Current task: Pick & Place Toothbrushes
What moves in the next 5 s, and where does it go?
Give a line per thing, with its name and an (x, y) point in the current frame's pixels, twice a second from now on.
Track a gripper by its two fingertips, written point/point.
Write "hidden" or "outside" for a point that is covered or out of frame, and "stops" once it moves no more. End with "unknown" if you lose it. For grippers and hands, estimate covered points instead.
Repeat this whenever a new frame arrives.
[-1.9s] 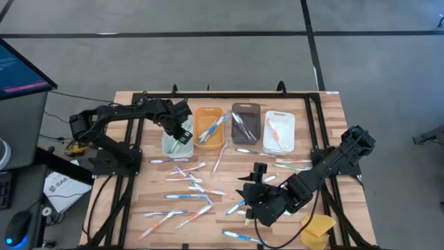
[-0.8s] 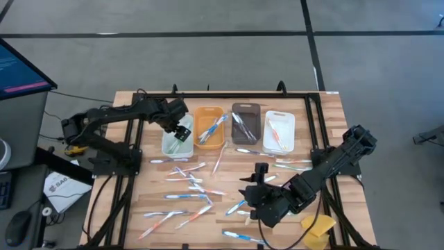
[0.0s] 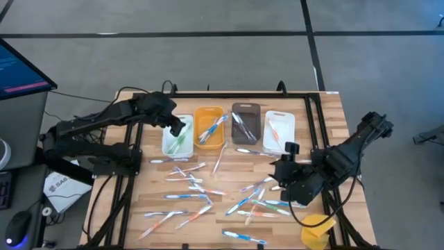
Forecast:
robot's left gripper: (179, 120)/(185, 125) (187, 122)/(192, 129) (188, 123)/(192, 129) (188, 123)/(193, 129) (192, 137)/(195, 144) (196, 156)/(198, 165) (195, 159)/(196, 168) (198, 159)/(198, 169) (199, 161)/(199, 171) stops
robot's right gripper: (269, 174)/(270, 164) (270, 180)/(271, 171) (270, 181)/(271, 171) (272, 183)/(273, 173) (270, 188)/(270, 179) (263, 213)/(263, 204) (260, 221)/(259, 213) (259, 219)/(259, 211) (260, 215)/(260, 209) (258, 209)/(258, 208) (265, 205)/(265, 204)

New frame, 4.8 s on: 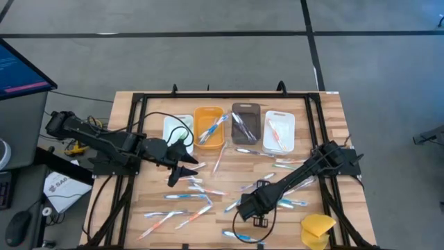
orange toothbrush: hidden hidden hidden (266, 143) (279, 129) (278, 130) (277, 132) (276, 133) (274, 134) stops
robot's right gripper: (261, 206)/(261, 206) (267, 203)/(267, 202) (257, 181)/(257, 180) (270, 137)/(270, 136) (288, 122)/(288, 122) (278, 124)/(278, 124) (280, 133)/(280, 132) (280, 136)/(280, 136) (280, 136)/(280, 136) (278, 140)/(279, 139) (276, 138)/(279, 136)

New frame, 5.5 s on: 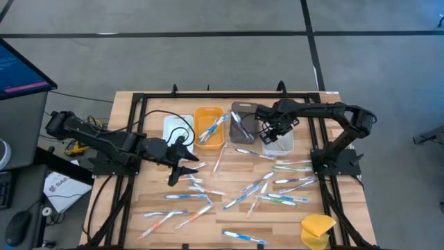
robot's left gripper: (199, 161)/(198, 171) (199, 161)/(198, 171) (199, 161)/(198, 171) (201, 158)/(200, 169) (201, 159)/(199, 169) (202, 159)/(201, 169) (206, 162)/(205, 173) (205, 169)/(204, 179) stops
robot's right gripper: (274, 139)/(281, 134) (274, 139)/(281, 133) (284, 139)/(289, 131) (290, 150)/(294, 141) (275, 162)/(278, 151) (258, 165)/(261, 154) (255, 174)/(257, 163) (256, 191)/(255, 180) (247, 195)/(246, 184) (241, 204)/(239, 195) (237, 201)/(236, 192)

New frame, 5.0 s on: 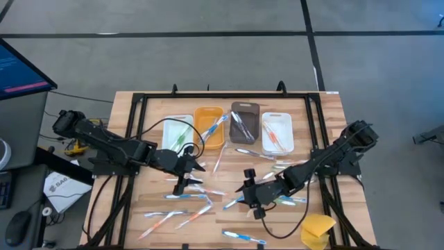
robot's right gripper: (237, 201)/(236, 192) (238, 203)/(237, 195) (239, 205)/(236, 199) (240, 201)/(237, 195) (233, 202)/(231, 196) (237, 204)/(235, 198) (238, 206)/(235, 197) (238, 205)/(235, 196) (238, 206)/(235, 199) (235, 204)/(235, 203) (239, 198)/(239, 197)

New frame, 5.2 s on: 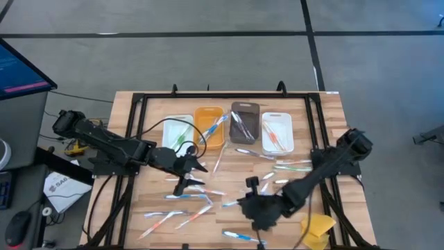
blue toothbrush: (243, 201) (236, 201) (230, 200) (227, 198) (223, 195) (221, 194) (223, 196) (225, 199) (223, 197) (222, 195) (220, 194)
robot's left gripper: (208, 172)/(205, 184) (214, 176)/(209, 188) (222, 189)/(216, 200) (220, 194)/(214, 205) (220, 193)/(214, 205) (220, 193)/(214, 205) (220, 193)/(214, 205) (220, 193)/(214, 205) (221, 193)/(214, 204) (221, 192)/(215, 204) (221, 191)/(217, 200)
robot's right gripper: (238, 202)/(238, 201) (231, 201)/(231, 200) (227, 199)/(228, 198) (224, 190)/(224, 190) (222, 191)/(222, 190) (221, 194)/(221, 194) (222, 197)/(222, 197) (223, 199)/(223, 199) (222, 200)/(222, 199) (220, 196)/(220, 195) (219, 195)/(220, 194)

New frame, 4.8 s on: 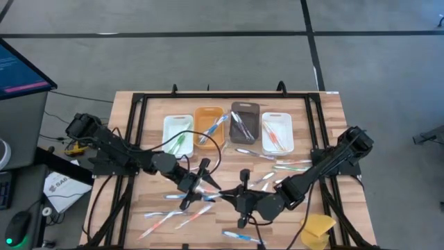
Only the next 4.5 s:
blue toothbrush: (221, 194) (220, 194) (218, 194) (216, 176) (214, 147) (212, 117) (211, 118) (210, 126) stops
robot's left gripper: (221, 190)/(216, 201) (220, 193)/(218, 198) (219, 195)/(219, 196) (210, 176)/(210, 177) (204, 135)/(205, 135) (216, 108)/(216, 108) (216, 113)/(216, 114) (215, 119)/(216, 120) stops
robot's right gripper: (219, 195)/(220, 194) (219, 194)/(219, 193) (218, 197)/(219, 187) (224, 211)/(224, 195) (222, 208)/(223, 192) (222, 206)/(223, 190) stops

